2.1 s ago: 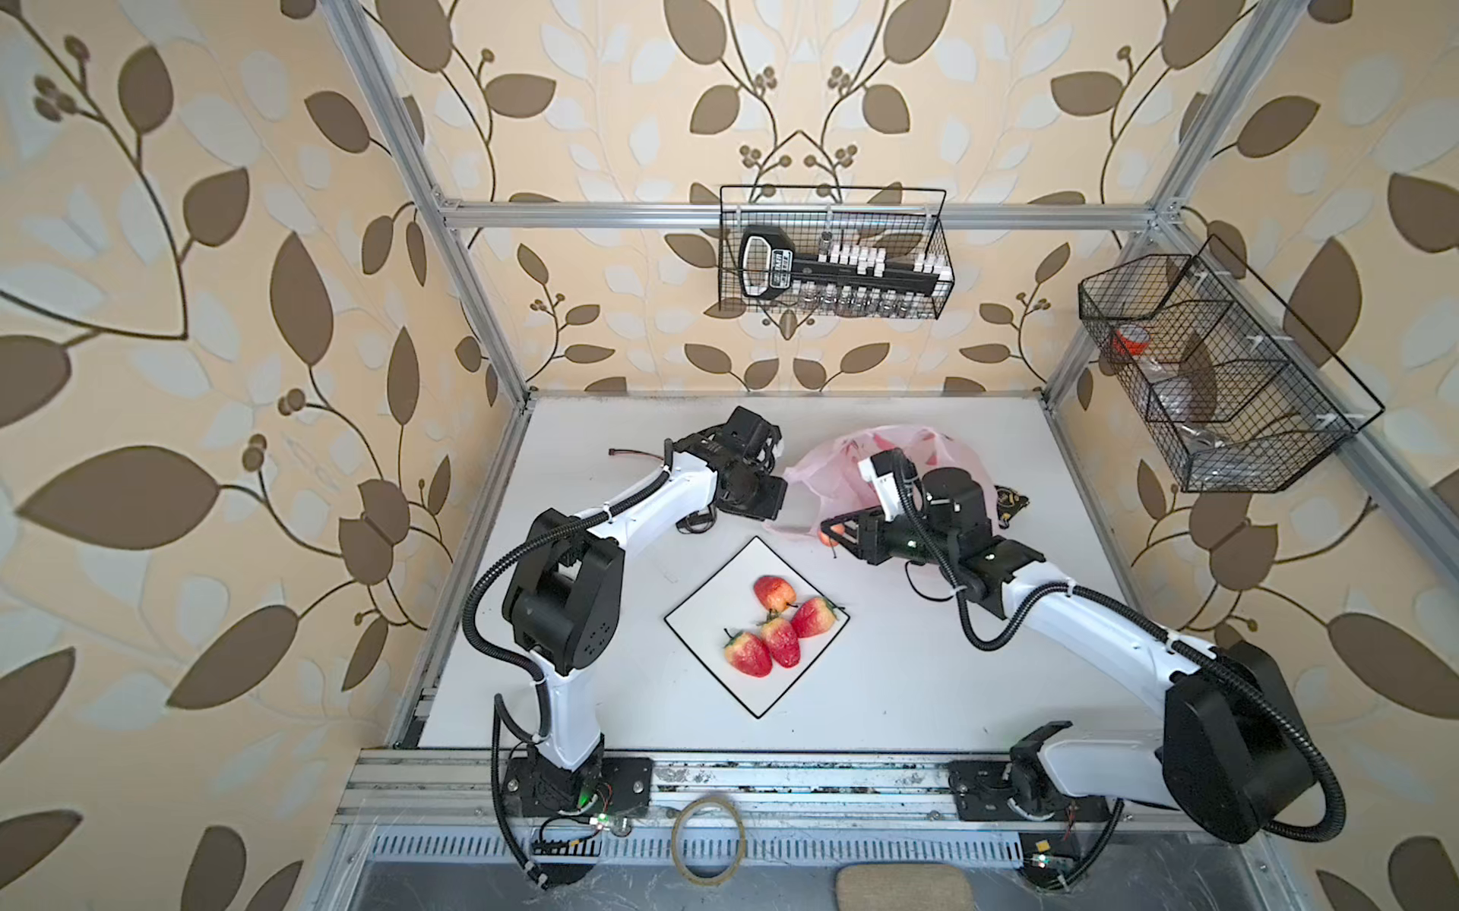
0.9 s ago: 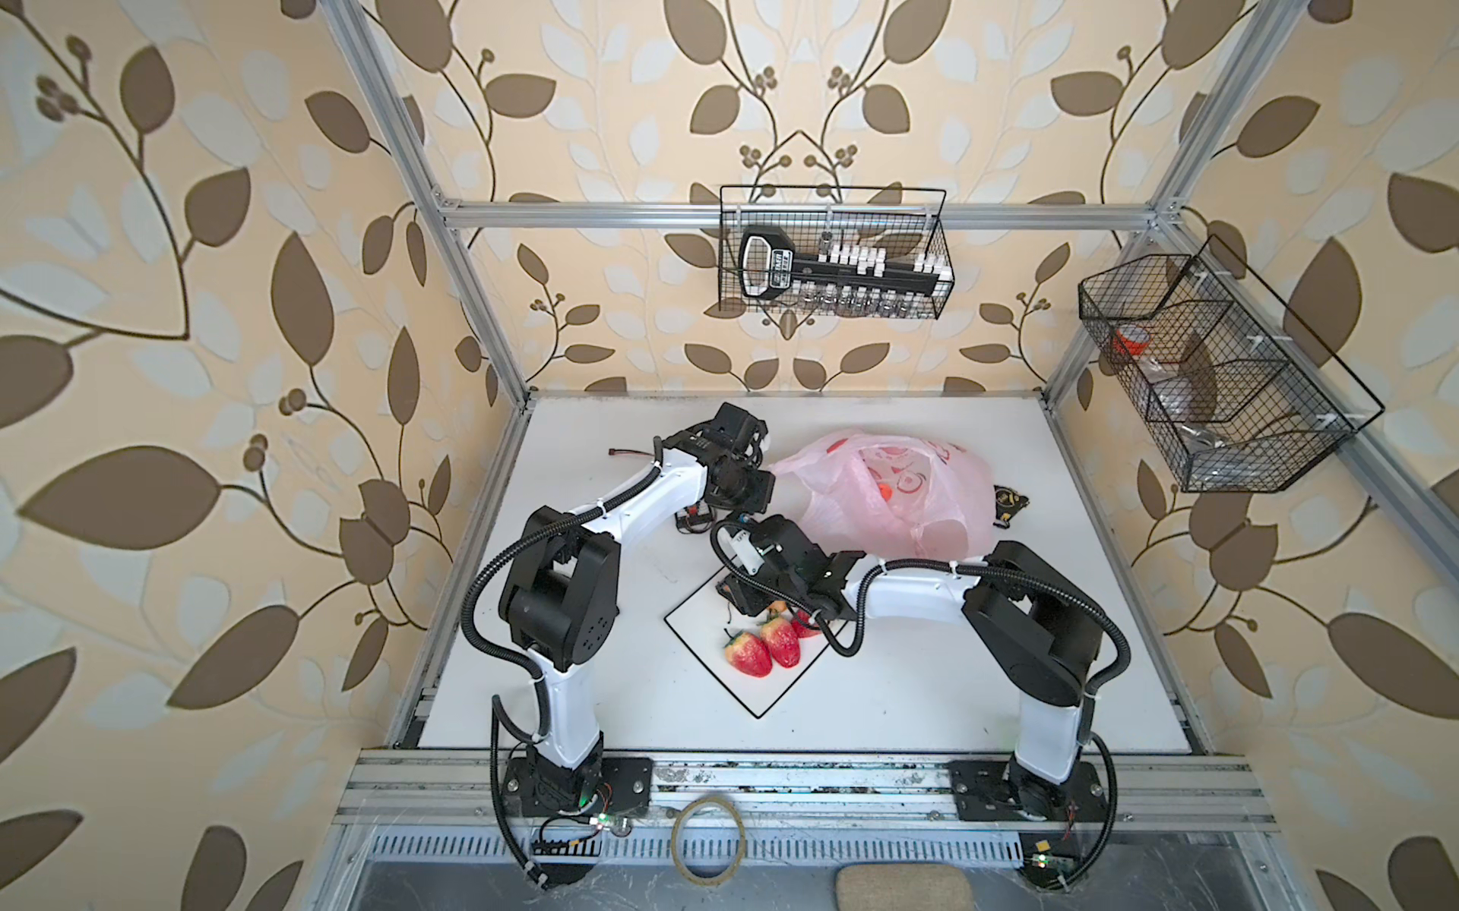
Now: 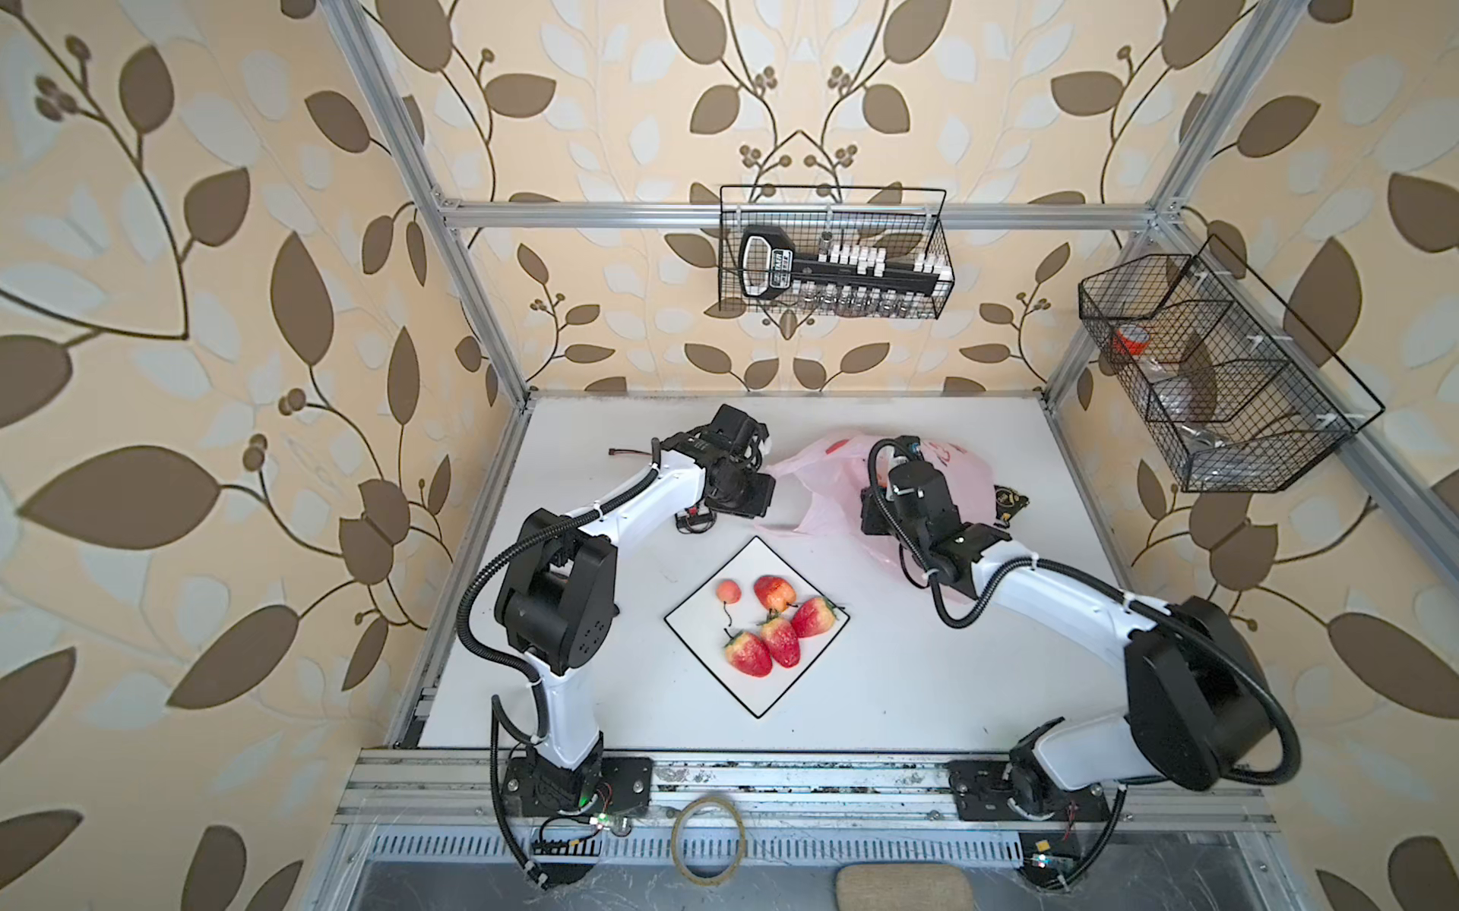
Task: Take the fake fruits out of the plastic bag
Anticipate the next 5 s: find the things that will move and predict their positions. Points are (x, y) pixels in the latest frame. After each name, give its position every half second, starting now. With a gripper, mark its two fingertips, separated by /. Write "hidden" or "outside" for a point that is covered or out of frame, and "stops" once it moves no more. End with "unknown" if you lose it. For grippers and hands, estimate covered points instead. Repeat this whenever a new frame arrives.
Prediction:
small red fake cherry: hidden hidden hidden hidden hidden (905, 467) (901, 474) (835, 523) (760, 573) hidden hidden
robot's left gripper: (763, 508)/(765, 508) (775, 514)/(776, 515) (787, 527)/(789, 528) (788, 528)/(790, 529) (787, 528)/(790, 529) (786, 527)/(787, 528) (784, 499)/(786, 499) (775, 486)/(778, 486) stops
robot's right gripper: (863, 494)/(882, 495) (879, 491)/(903, 499) (877, 466)/(903, 484) (872, 476)/(892, 490) (883, 473)/(897, 483) (904, 459)/(914, 470) (893, 467)/(903, 475) (819, 514)/(830, 511) (744, 578)/(756, 569) (732, 596)/(746, 585) (730, 595)/(752, 577)

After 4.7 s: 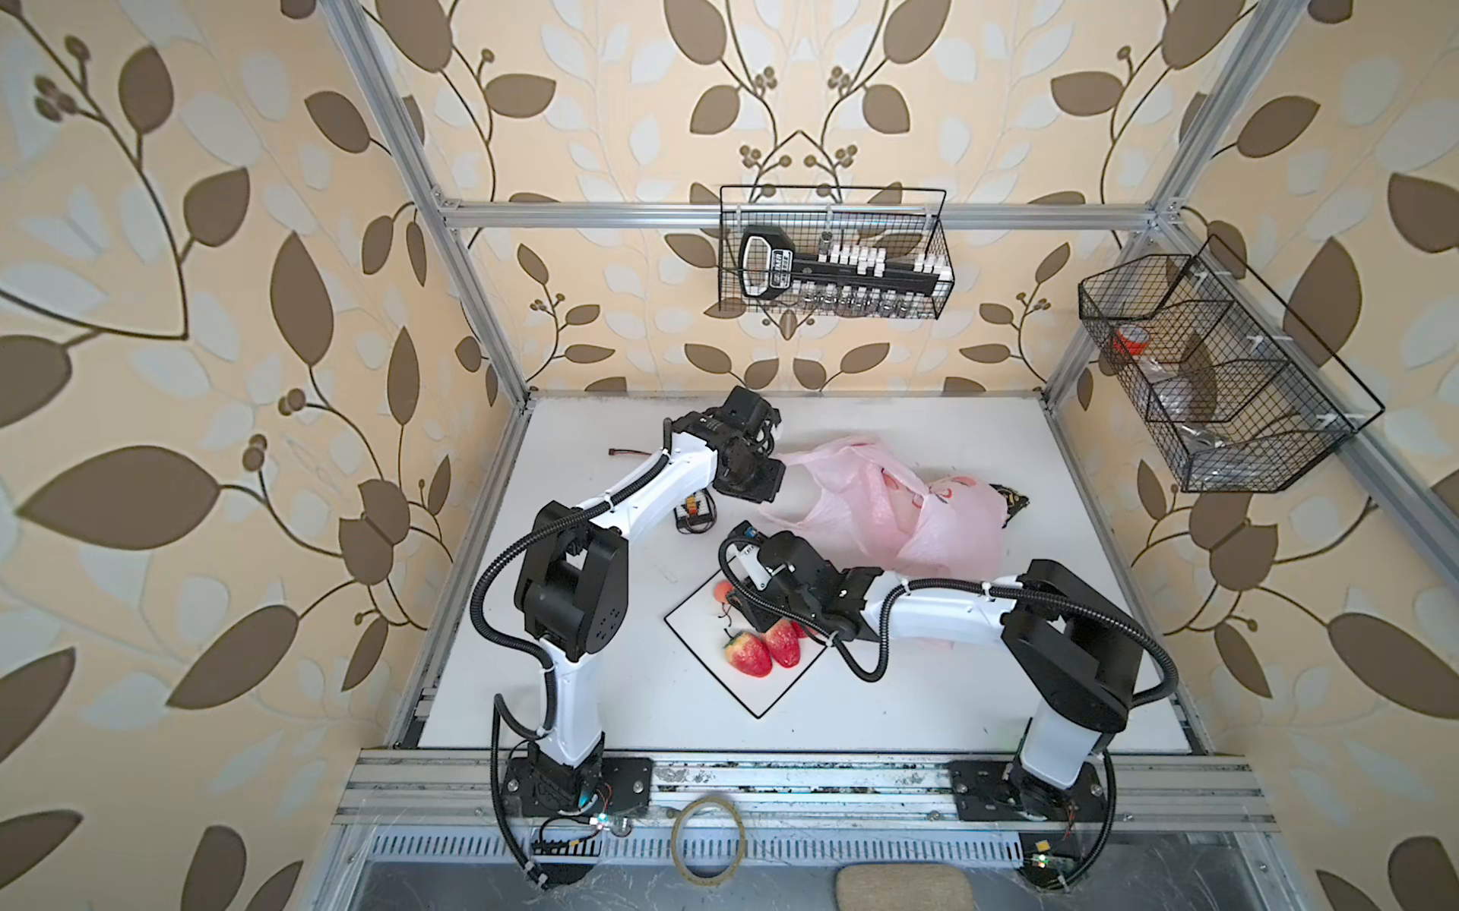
pink plastic bag: (903, 515) (903, 515) (899, 518) (897, 526) (904, 506) (909, 484) (916, 506) (914, 508) (912, 503) (906, 494) (896, 485)
robot's left gripper: (770, 493)/(772, 494) (770, 493)/(772, 494) (768, 496)/(770, 496) (771, 520)/(772, 520) (805, 449)/(807, 450) (903, 438)/(905, 439) (810, 499)/(812, 500) (785, 488)/(824, 503) (800, 498)/(847, 509) (831, 520)/(833, 520) (863, 545)/(865, 546)
robot's right gripper: (729, 597)/(747, 582) (738, 573)/(759, 557) (861, 508)/(881, 508) (936, 529)/(963, 538) (921, 533)/(947, 544) (944, 517)/(968, 533) (939, 527)/(963, 542) (918, 552)/(943, 565) (902, 506)/(923, 523) (886, 487)/(901, 512) (862, 455)/(875, 483)

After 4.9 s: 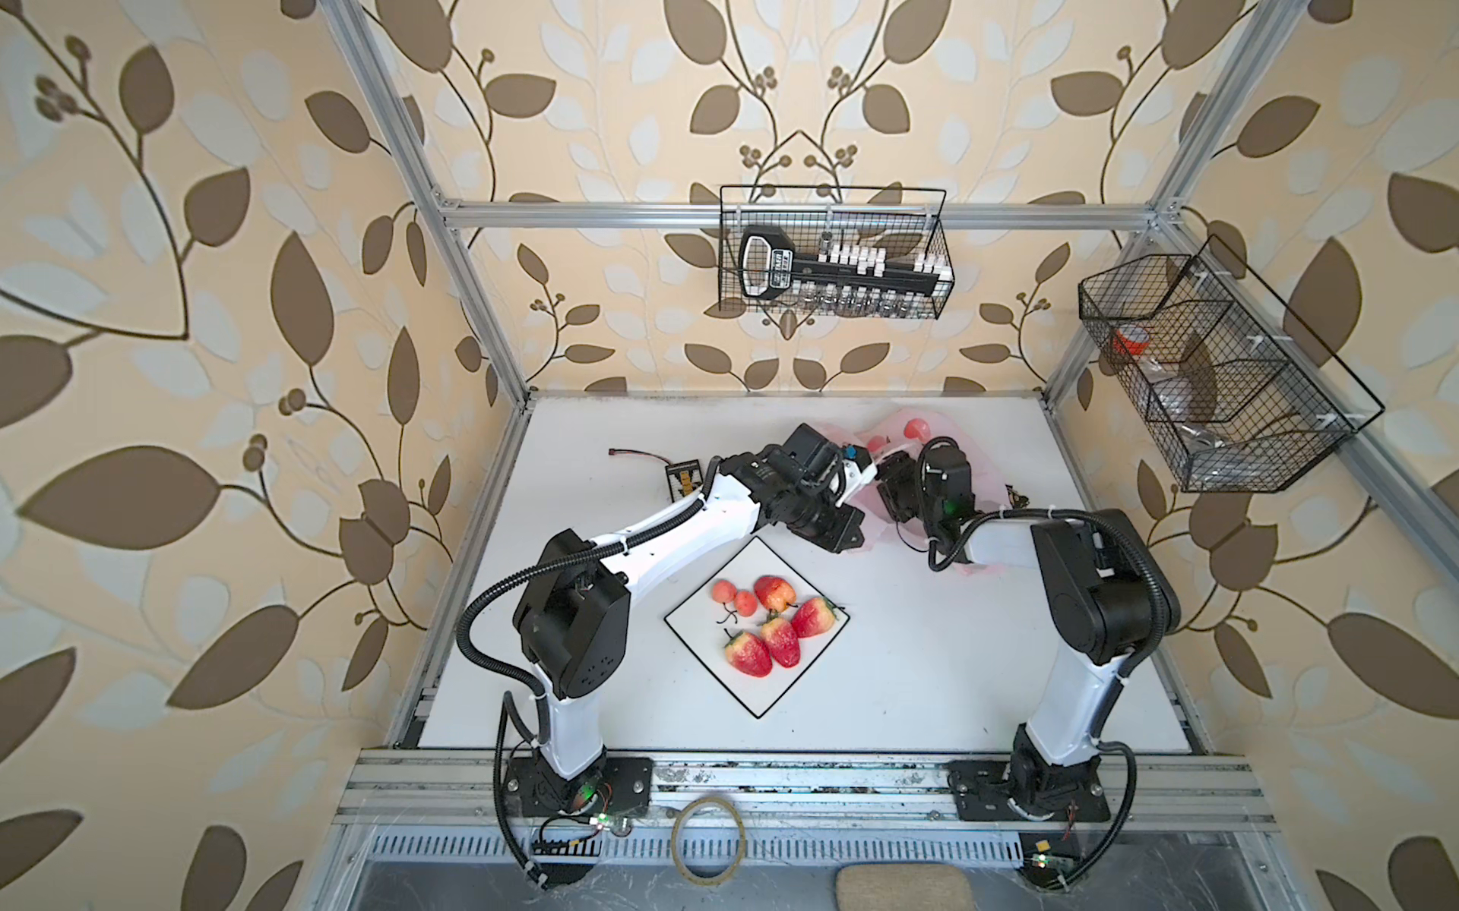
pink plastic bag: (898, 485) (880, 481) (861, 477) (854, 476) (854, 476) (860, 476) (864, 476) (882, 481) (907, 499) (907, 510) (891, 496)
robot's left gripper: (860, 541)/(862, 542) (873, 552)/(875, 553) (826, 557)/(856, 588) (714, 502)/(756, 496) (737, 500)/(773, 499) (758, 493)/(793, 493) (781, 493)/(786, 492) (819, 488)/(820, 489) stops
robot's right gripper: (867, 457)/(879, 485) (816, 460)/(833, 483) (819, 470)/(838, 491) (818, 473)/(838, 494) (818, 472)/(837, 492) (818, 473)/(836, 494) (819, 474)/(837, 494) (864, 473)/(883, 495) (905, 498)/(928, 522) (916, 501)/(940, 525) (892, 489)/(918, 509)

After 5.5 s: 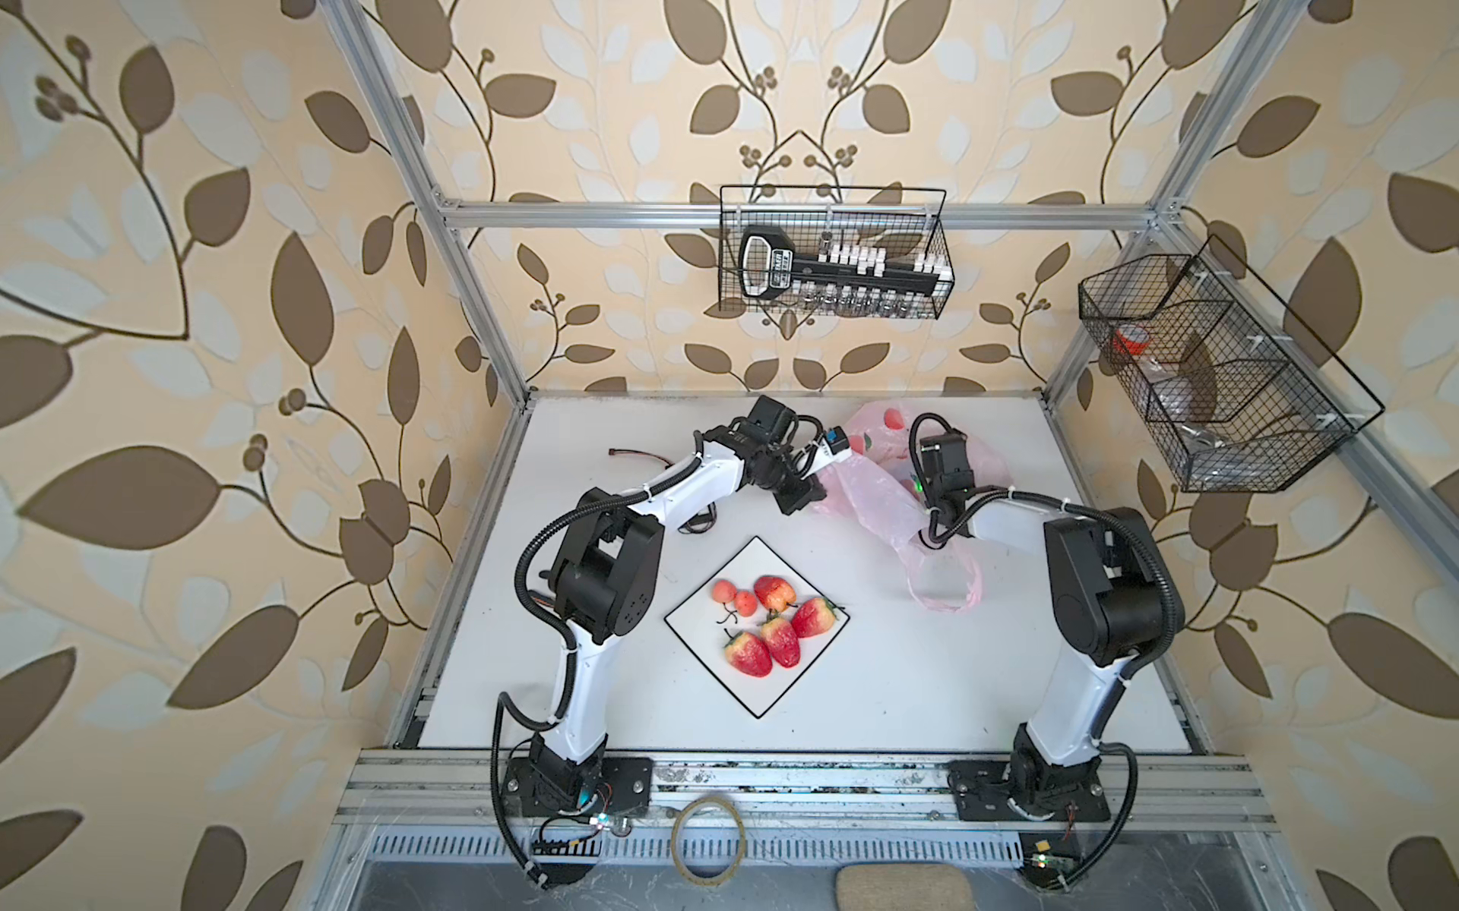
pink plastic bag: (903, 492) (903, 481) (903, 476) (883, 469) (879, 458) stops
red-yellow fake apple: hidden hidden hidden (935, 478) (954, 472) (936, 474) (918, 476) (843, 524) (755, 585) (679, 638) (662, 661)
robot's left gripper: (826, 497)/(826, 498) (830, 521)/(831, 523) (817, 506)/(818, 508) (796, 469)/(797, 470) (785, 473)/(788, 475) (760, 471)/(793, 502) (731, 452)/(762, 497) (592, 464)/(650, 454) (557, 512)/(613, 485) (547, 516)/(604, 488) (538, 525)/(596, 493)
robot's right gripper: (891, 474)/(927, 494) (886, 467)/(916, 478) (894, 466)/(911, 472) (929, 457)/(943, 466) (968, 443)/(982, 454) (969, 444)/(984, 453) (929, 444)/(944, 451) (786, 511)/(802, 509) (692, 585)/(710, 577) (672, 601)/(700, 585) (661, 595)/(695, 574)

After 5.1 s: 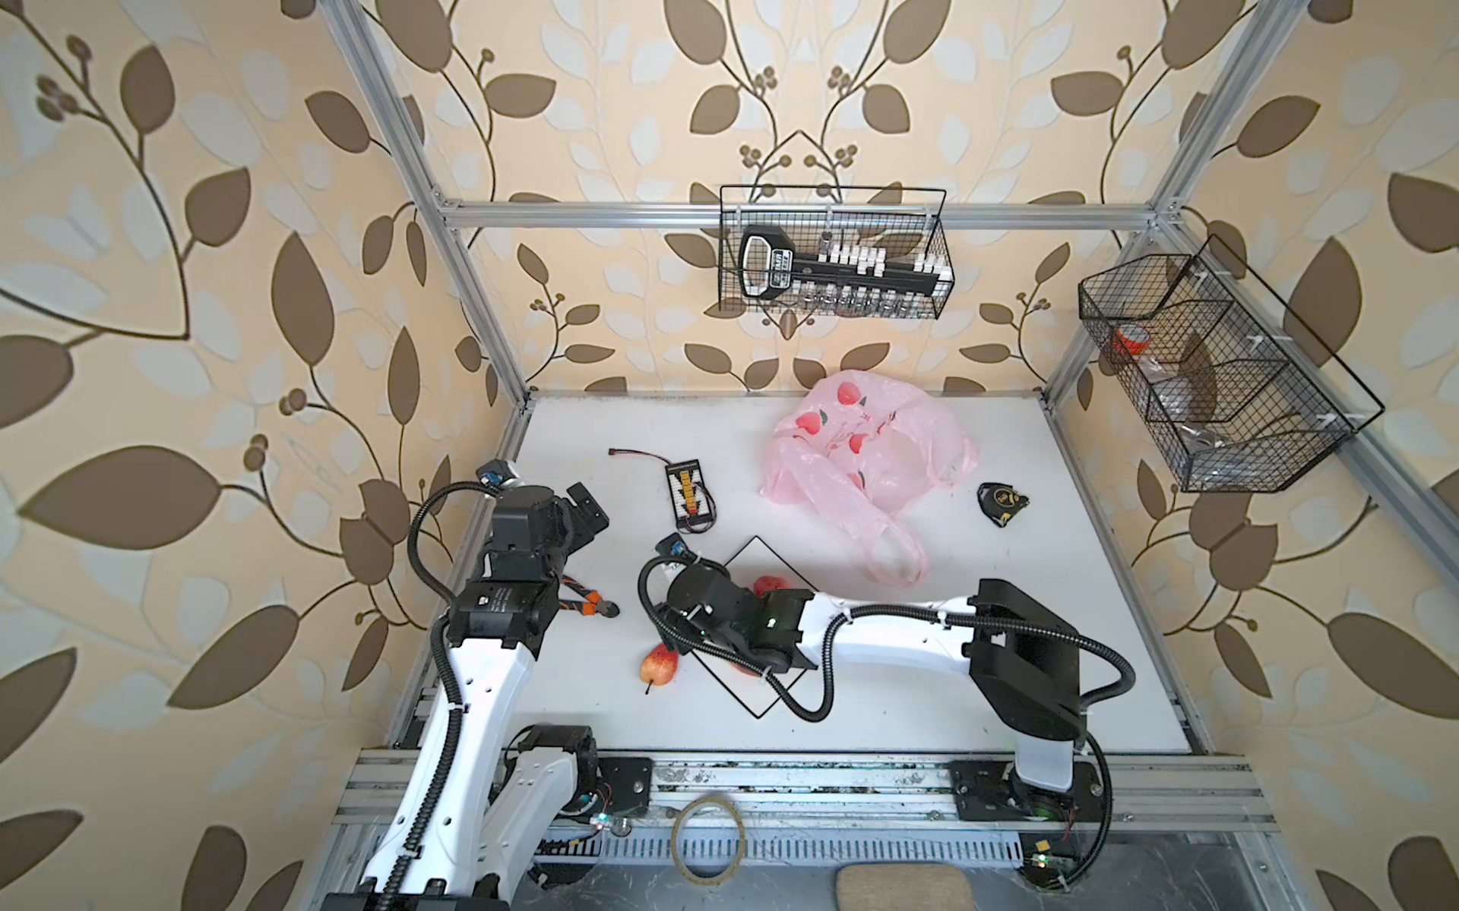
red-yellow fake apple: (659, 665) hidden hidden hidden hidden hidden hidden hidden (707, 617) stops
robot's left gripper: (526, 528)/(584, 493) (504, 537)/(563, 495) (500, 534)/(560, 492) (501, 533)/(560, 491) (503, 533)/(563, 491) (508, 532)/(567, 492) (512, 531)/(571, 492) (519, 527)/(578, 490) (541, 542)/(601, 518) (552, 540)/(610, 525) (567, 545)/(622, 531)
robot's right gripper: (651, 613)/(686, 588) (641, 673)/(680, 635) (643, 680)/(680, 643) (646, 677)/(677, 645) (663, 636)/(698, 608) (685, 634)/(718, 608) (684, 637)/(724, 605) (695, 601)/(741, 570) (931, 495)/(981, 504) (964, 521)/(1012, 527) (956, 517)/(1004, 521)

